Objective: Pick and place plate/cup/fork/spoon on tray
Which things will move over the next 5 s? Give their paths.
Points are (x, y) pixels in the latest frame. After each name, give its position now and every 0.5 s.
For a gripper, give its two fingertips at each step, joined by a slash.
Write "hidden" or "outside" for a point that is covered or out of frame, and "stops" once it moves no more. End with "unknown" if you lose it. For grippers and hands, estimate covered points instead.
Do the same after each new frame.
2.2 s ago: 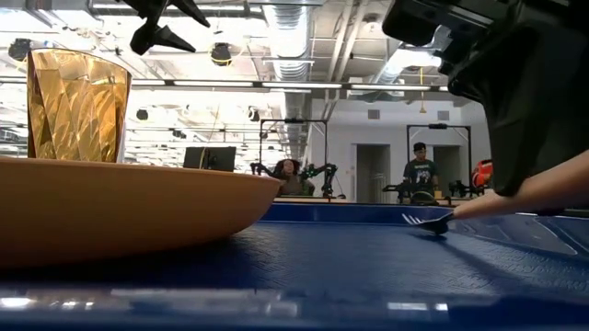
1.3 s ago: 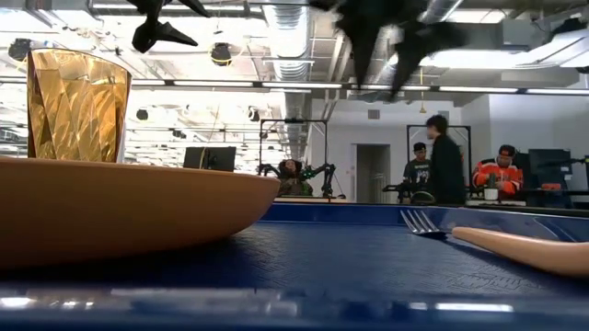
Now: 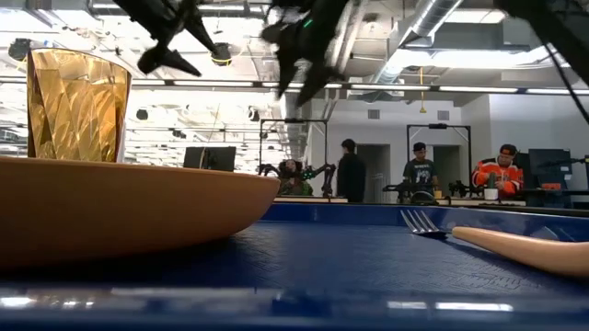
spoon with teal handle: hidden hidden hidden hidden hidden hidden (261, 85) (263, 41) (279, 15) (314, 37) (336, 68)
robot's left gripper: (201, 75)/(217, 56) (241, 118)/(260, 104) (251, 187)/(274, 179) (254, 210)/(276, 204) (252, 221)/(256, 221) (262, 200)/(262, 200) (274, 122)/(274, 122) (261, 16)/(261, 16) outside (327, 33)/(327, 33) (341, 76)/(341, 76)
robot's right gripper: (279, 101)/(299, 108) (373, 14)/(395, 24) (387, 14)/(412, 24) (388, 9)/(414, 20) (390, 3)/(416, 15) outside/(424, 1) outside outside outside outside outside

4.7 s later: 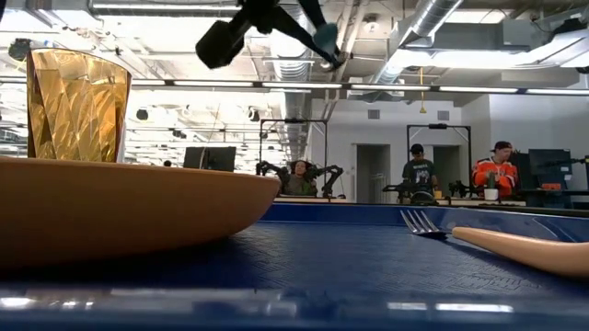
spoon with teal handle: (329, 46) (341, 74) (355, 67) (342, 92) (371, 149) (384, 193) (401, 227) (412, 246) stops
robot's left gripper: (333, 57)/(334, 57) (346, 97)/(346, 97) (358, 86)/(358, 86) (344, 113)/(344, 113) (366, 164)/(366, 164) (371, 206)/(371, 206) (377, 208)/(390, 203) (358, 119)/(384, 105) outside outside outside

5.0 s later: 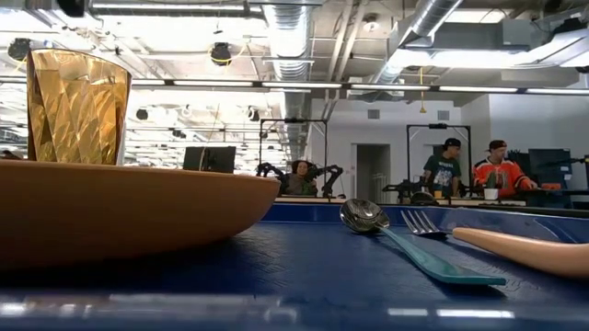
robot's left gripper: outside outside (146, 67)/(145, 57) (141, 95)/(144, 87) stops
robot's right gripper: outside outside/(483, 13) (469, 36)/(458, 66) (453, 65)/(448, 89) (450, 83)/(447, 105) (450, 89)/(448, 110) stops

